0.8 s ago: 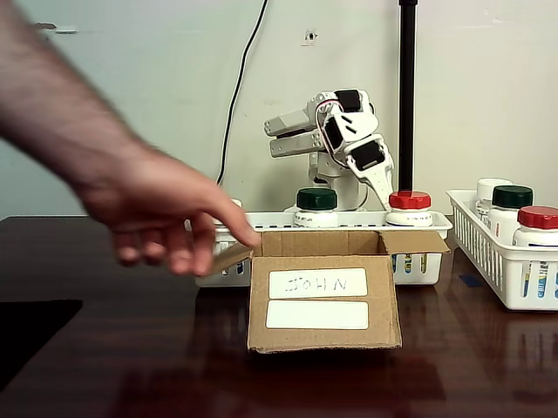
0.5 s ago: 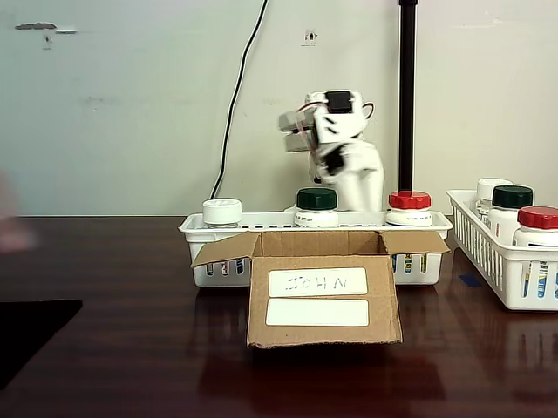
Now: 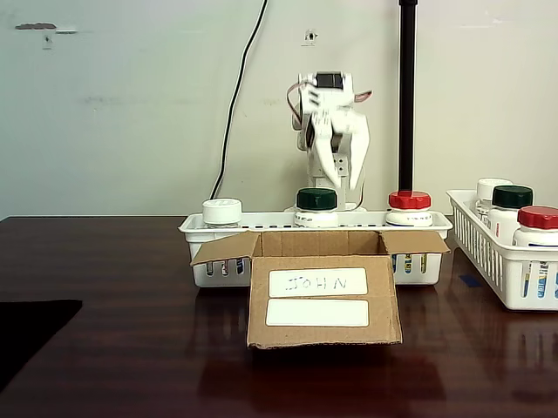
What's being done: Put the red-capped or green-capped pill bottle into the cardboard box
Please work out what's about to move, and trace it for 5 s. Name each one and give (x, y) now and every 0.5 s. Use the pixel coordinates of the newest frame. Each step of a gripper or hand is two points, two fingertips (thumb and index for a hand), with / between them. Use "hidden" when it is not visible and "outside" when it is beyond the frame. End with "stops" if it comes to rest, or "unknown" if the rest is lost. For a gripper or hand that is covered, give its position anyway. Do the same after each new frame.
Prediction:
red-capped pill bottle: (409, 237) (409, 237) (409, 237) (409, 237) (409, 237) (409, 236) (307, 195) (287, 196) (293, 235) (289, 259) (292, 266)
green-capped pill bottle: (509, 233) (509, 233) (509, 233) (509, 233) (509, 233) (509, 233) (508, 234) (503, 197) (468, 122) (407, 115) (354, 162)
white robot gripper: (338, 188)/(352, 189) (424, 109)/(431, 107) (476, 102)/(481, 99) (505, 142)/(512, 139) (534, 182)/(542, 179) (498, 189)/(547, 199) (513, 197)/(534, 195) (517, 163)/(531, 165) (477, 82)/(501, 97) (402, 72)/(440, 91) (332, 114)/(385, 132)
human hand: outside outside outside outside (402, 208)/(412, 181) (420, 222)/(422, 192) (303, 179)/(312, 148) (269, 181)/(284, 154) (275, 213)/(306, 192) outside outside

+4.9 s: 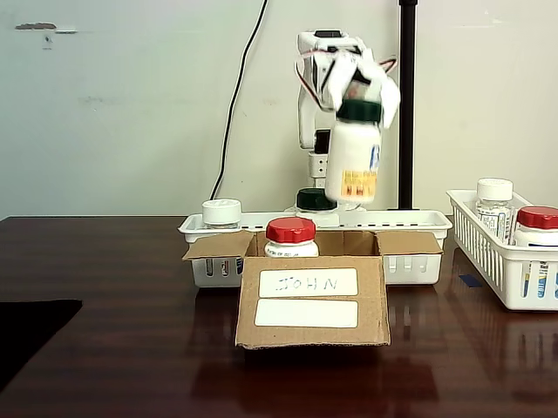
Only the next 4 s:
red-capped pill bottle: (291, 266) (297, 266) (303, 266) (201, 241) hidden hidden hidden hidden hidden
green-capped pill bottle: (355, 152) (350, 205) (346, 259) (265, 230) hidden hidden hidden hidden hidden
cardboard box labeled JOHN: (313, 289) (321, 289) (330, 289) (225, 264) (7, 181) hidden hidden hidden hidden
white robot gripper: (337, 110)/(386, 127) (314, 131)/(379, 153) (292, 152)/(372, 179) (350, 145)/(363, 147) (356, 189)/(365, 192) (351, 220)/(364, 220) (358, 221)/(369, 220) (365, 222)/(374, 220) (371, 223)/(378, 220)
human hand: outside outside (278, 241)/(242, 305) (177, 210)/(144, 277) outside outside outside outside outside

